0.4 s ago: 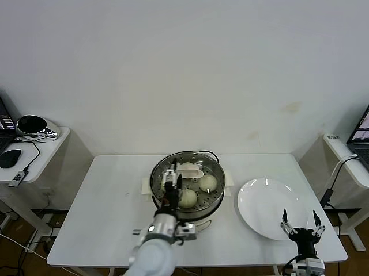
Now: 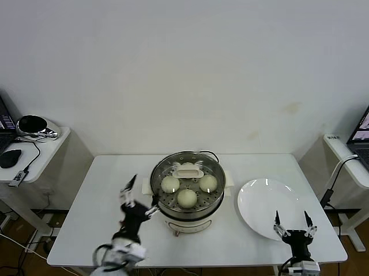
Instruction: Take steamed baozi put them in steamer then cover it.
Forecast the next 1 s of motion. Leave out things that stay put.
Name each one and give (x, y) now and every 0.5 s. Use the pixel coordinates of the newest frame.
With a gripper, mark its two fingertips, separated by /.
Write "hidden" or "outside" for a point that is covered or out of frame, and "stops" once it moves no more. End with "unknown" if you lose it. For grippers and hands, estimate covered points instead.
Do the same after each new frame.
robot's left gripper: (146, 171)/(165, 187) (109, 212)/(136, 216) (96, 227)/(122, 227)
robot's right gripper: (310, 213)/(283, 212) (285, 219)/(261, 221) (264, 225)/(241, 230)

